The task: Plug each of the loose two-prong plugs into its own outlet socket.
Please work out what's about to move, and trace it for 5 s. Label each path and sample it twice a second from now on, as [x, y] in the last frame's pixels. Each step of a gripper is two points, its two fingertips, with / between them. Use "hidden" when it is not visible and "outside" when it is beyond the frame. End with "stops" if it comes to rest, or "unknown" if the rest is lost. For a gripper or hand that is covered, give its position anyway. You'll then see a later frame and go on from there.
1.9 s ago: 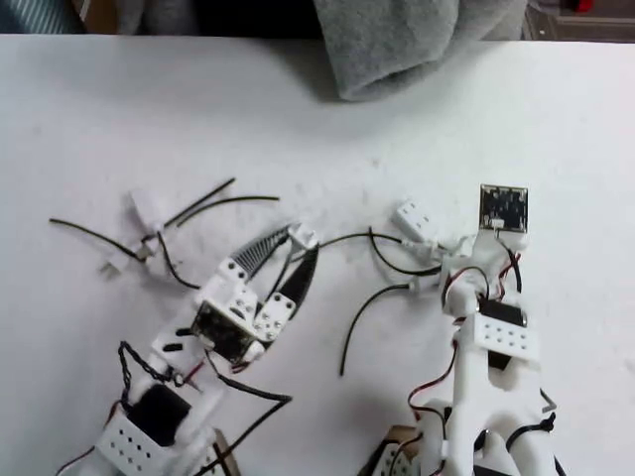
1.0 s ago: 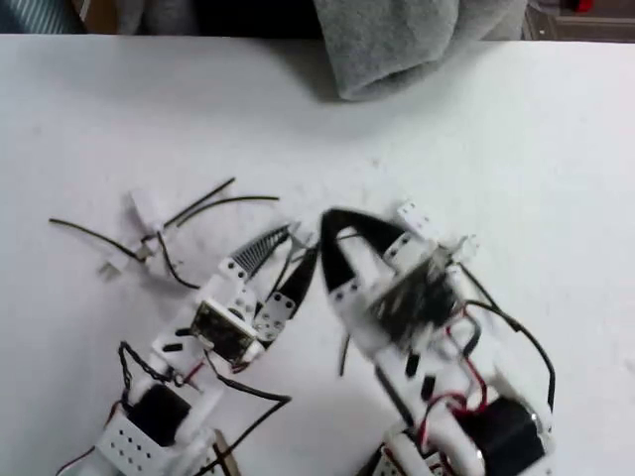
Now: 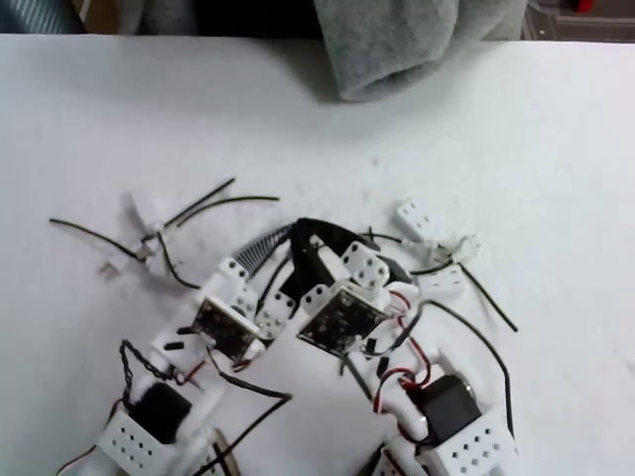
white two-prong plug with black cord: [302, 236] [305, 236] [297, 235] [293, 232] [291, 226] [291, 227] [292, 228] [291, 226] [293, 228] [279, 224] [262, 219]
left gripper: [293, 226]/[319, 246] [297, 227]/[319, 246] [287, 226]/[314, 246] [283, 222]/[309, 241] [282, 216]/[306, 232] [282, 217]/[307, 233] [283, 219]/[307, 236] [282, 217]/[307, 232] [284, 219]/[308, 235] [270, 216]/[294, 230] [252, 212]/[276, 223]
right gripper: [293, 223]/[301, 219] [319, 203]/[327, 198] [301, 155]/[309, 150] [298, 169]/[306, 164] [336, 172]/[344, 168] [345, 165]/[353, 161] [322, 179]/[330, 174] [369, 174]/[377, 170] [328, 182]/[336, 177] [382, 202]/[390, 199] [460, 225]/[468, 224]

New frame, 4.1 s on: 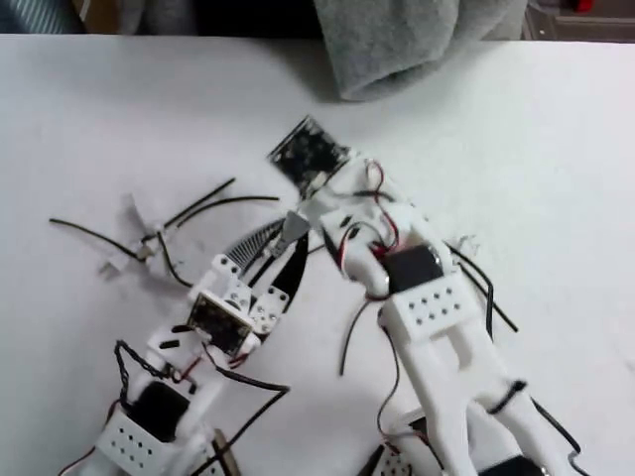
white two-prong plug with black cord: [294, 228] [276, 223] [258, 218] [276, 213] [290, 209] hidden hidden hidden hidden hidden hidden
left gripper: [285, 219]/[309, 235] [266, 215]/[290, 229] [248, 211]/[272, 222] [263, 205]/[287, 218] [274, 202]/[297, 216] [271, 209]/[294, 220] [276, 215]/[299, 226] [283, 222]/[306, 234] stops
right gripper: [319, 183]/[327, 178] [397, 206]/[405, 204] [475, 229]/[483, 229] [486, 253]/[494, 254] [494, 272]/[502, 274] stops

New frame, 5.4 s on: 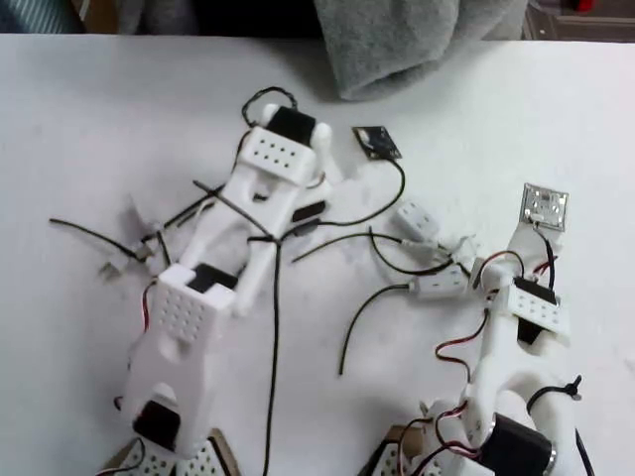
left gripper: [281, 225]/[304, 237] [276, 224]/[299, 236] [273, 223]/[296, 235] [275, 224]/[297, 236] [275, 224]/[298, 236] [276, 226]/[299, 238] [278, 225]/[300, 236] [269, 234]/[292, 246] [266, 237]/[285, 254] [266, 238]/[280, 261] [310, 229]/[325, 253]

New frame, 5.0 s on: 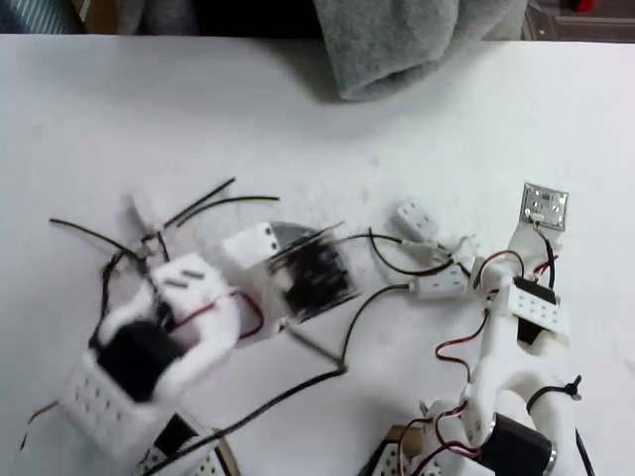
white two-prong plug with black cord: hidden [311, 232] [289, 228] [302, 230] [302, 230] [304, 236] [305, 238] [293, 226] [273, 204] [242, 173] [217, 160]
left gripper: [310, 229]/[325, 253] [301, 220]/[326, 243] [273, 218]/[305, 239] [287, 220]/[316, 241] [287, 220]/[316, 241] [293, 225]/[317, 248] [296, 229]/[316, 253] [280, 221]/[304, 238] [259, 202]/[283, 215] [226, 175]/[249, 185] [189, 167]/[213, 174]
right gripper: [494, 273]/[502, 275] [491, 258]/[499, 259] [464, 146]/[473, 144] [376, 282]/[384, 273] [246, 246]/[253, 237] [263, 201]/[270, 194] [308, 164]/[317, 158] [358, 156]/[366, 152] [400, 156]/[409, 154] [396, 180]/[406, 179] [347, 203]/[359, 201]

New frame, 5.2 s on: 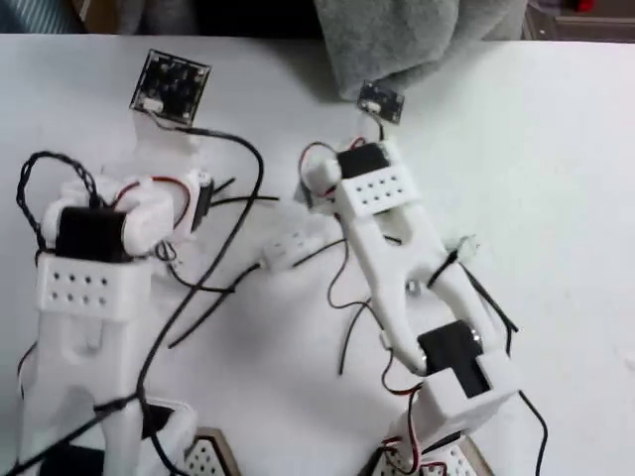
white outlet socket with straight cord: [288, 250] [288, 250] [287, 248] [287, 252] [292, 260] stops
white outlet socket with black cord: hidden [416, 220] [416, 220] [416, 220] [416, 220] hidden hidden [420, 221] [430, 214] stops
white outlet socket with curved cord: [440, 285] [440, 285] [440, 285] [440, 285] [440, 285] [440, 285] [442, 284] [454, 281] [466, 282] stops
left gripper: [176, 170]/[201, 176] [159, 178]/[186, 180] [159, 178]/[186, 180] [159, 178]/[186, 180] [159, 178]/[186, 180] [175, 185]/[201, 190] [214, 201]/[239, 210] [255, 222]/[279, 234] [283, 239]/[306, 252] stops
right gripper: [320, 212]/[335, 209] [281, 248]/[305, 245] [280, 245]/[306, 253] [278, 246]/[305, 252] [280, 250]/[308, 249] [334, 228]/[359, 229] [415, 226]/[437, 234] [471, 264]/[490, 276] stops

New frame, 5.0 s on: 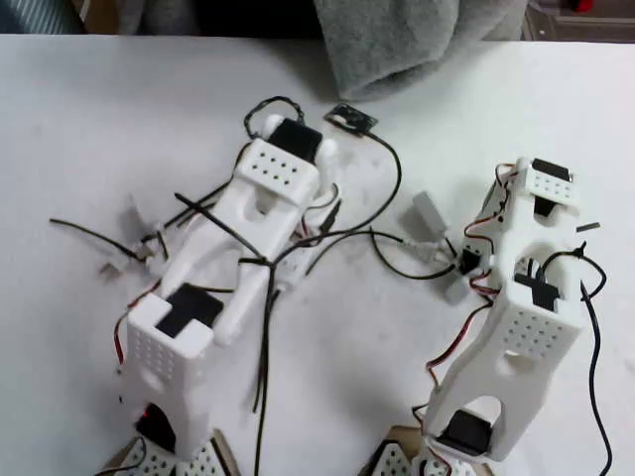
white outlet socket with black cord: [147, 210] [147, 210] [147, 210] [147, 210] [147, 210] [147, 210] [147, 210] [147, 210] [147, 210] [162, 208] [172, 207]
left gripper: [286, 240]/[309, 253] [286, 239]/[309, 252] [285, 242]/[308, 255] [277, 239]/[300, 252] [280, 244]/[303, 257] [283, 246]/[306, 259] [273, 255]/[296, 268] [259, 264]/[282, 276] [232, 272]/[255, 285] [175, 302]/[198, 315] [148, 318]/[171, 332]

